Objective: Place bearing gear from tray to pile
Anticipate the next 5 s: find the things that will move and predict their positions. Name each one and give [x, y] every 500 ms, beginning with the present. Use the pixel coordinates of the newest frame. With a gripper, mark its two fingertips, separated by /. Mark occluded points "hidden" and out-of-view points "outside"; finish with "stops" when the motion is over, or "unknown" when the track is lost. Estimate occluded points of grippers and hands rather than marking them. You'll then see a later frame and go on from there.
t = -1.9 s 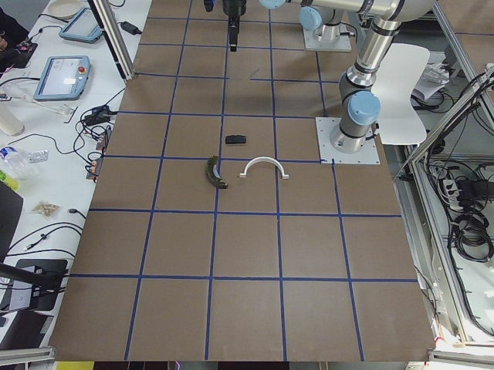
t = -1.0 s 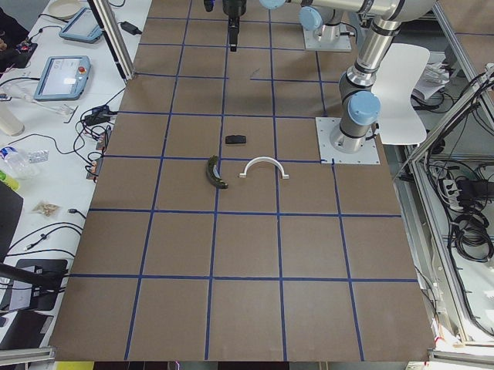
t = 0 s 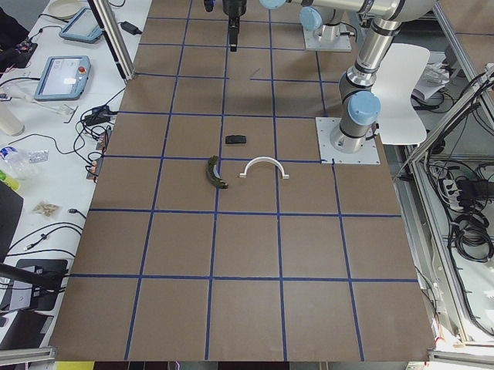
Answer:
robot's left gripper: [234, 52]/[234, 36] [234, 52]/[234, 36] [234, 52]/[234, 36] [234, 52]/[235, 36] [234, 52]/[235, 36] [234, 52]/[235, 36] [234, 52]/[234, 37] [233, 54]/[234, 38] [233, 70]/[233, 54] [229, 78]/[229, 64] [233, 75]/[232, 62]
robot's right gripper: outside outside [222, 1]/outside [215, 27]/[215, 24] [220, 51]/[220, 48] [226, 71]/[225, 68] [230, 79]/[229, 72] [222, 61]/[222, 49] [217, 21]/[217, 11] outside outside

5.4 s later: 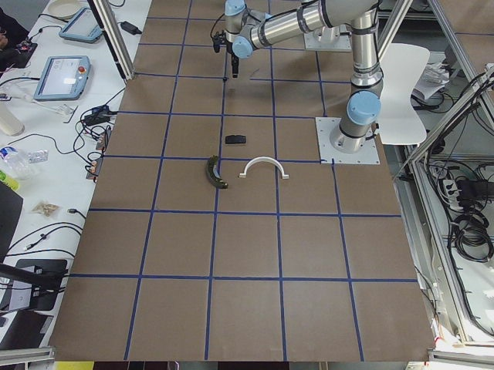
small black bearing gear: [225, 79] [225, 79] [225, 79] [225, 79] [224, 79] [223, 80] [218, 80] [220, 96] [226, 122] [232, 145] [237, 150]
robot's left gripper: [235, 78]/[235, 66] [230, 82]/[231, 70] [226, 83]/[227, 71] [225, 83]/[226, 72] [223, 83]/[224, 75] [223, 82]/[223, 79] [217, 82]/[217, 79] [214, 94]/[214, 91] [221, 124]/[222, 120] [231, 147]/[232, 143] [232, 151]/[233, 143]
robot's right gripper: outside outside outside outside outside outside [218, 2]/outside [215, 26]/[214, 23] [219, 50]/[218, 48] [231, 73]/[230, 69] [234, 81]/[232, 77]

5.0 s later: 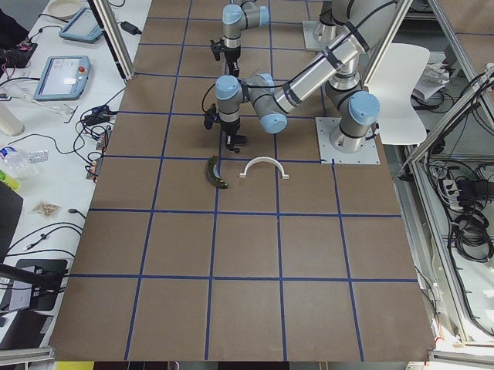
small black bearing gear: hidden hidden hidden hidden hidden [228, 83] [228, 82] [228, 81] [228, 83] [228, 96] [228, 108]
robot's left gripper: [232, 151]/[233, 143] [228, 148]/[231, 132] [225, 126]/[227, 110] [229, 98]/[229, 83] [233, 88]/[233, 75] [229, 86]/[229, 73] [227, 87]/[228, 78] [228, 85]/[228, 81] [225, 84]/[226, 81] [221, 94]/[222, 91] [226, 111]/[227, 108]
robot's right gripper: [234, 81]/[233, 77] [231, 76]/[227, 65] [223, 39]/[220, 28] [232, 6]/outside outside outside stops

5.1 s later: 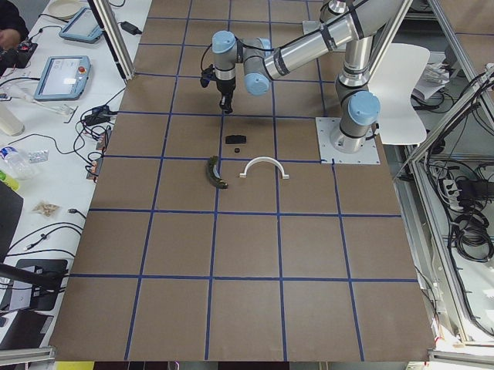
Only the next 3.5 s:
small black bearing gear: [228, 111] [237, 124] [246, 136] [251, 145] [252, 150] stops
robot's left gripper: [228, 114]/[229, 110] [236, 124]/[237, 121] [246, 141]/[247, 137] [250, 148]/[250, 144] [248, 152]/[249, 146] [245, 149]/[247, 132] [237, 110]/[238, 94] [238, 69]/[238, 53]

